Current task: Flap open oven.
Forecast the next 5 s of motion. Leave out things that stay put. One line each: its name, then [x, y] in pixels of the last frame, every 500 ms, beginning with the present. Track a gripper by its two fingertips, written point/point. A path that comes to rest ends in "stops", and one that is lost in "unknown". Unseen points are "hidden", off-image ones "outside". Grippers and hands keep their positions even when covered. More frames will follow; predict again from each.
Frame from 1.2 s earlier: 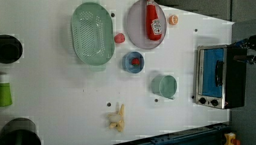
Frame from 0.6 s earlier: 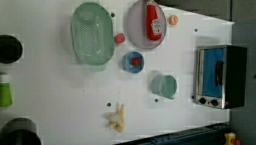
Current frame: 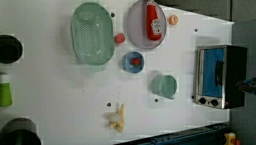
blue oven door with black handle: [212, 73] [212, 73] [212, 73] [212, 73] [212, 73] [212, 73] [212, 73] [209, 73] [204, 73] [194, 72] [190, 72]
robot gripper: [238, 89]/[236, 85] [242, 83]/[241, 81] [246, 78]/[246, 76] [235, 77]/[235, 75] [225, 76]/[225, 75] [222, 74]/[221, 73] [220, 73]/[219, 72] [212, 73]/[211, 72] [202, 73]/[201, 71] [189, 72]/[188, 71] [184, 72]/[183, 71]

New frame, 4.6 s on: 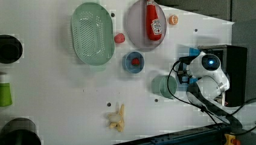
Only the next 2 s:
robot gripper: [186, 72]/[184, 71] [184, 72]/[182, 71] [185, 70]/[184, 68] [189, 64]/[187, 60] [230, 57]/[228, 50]

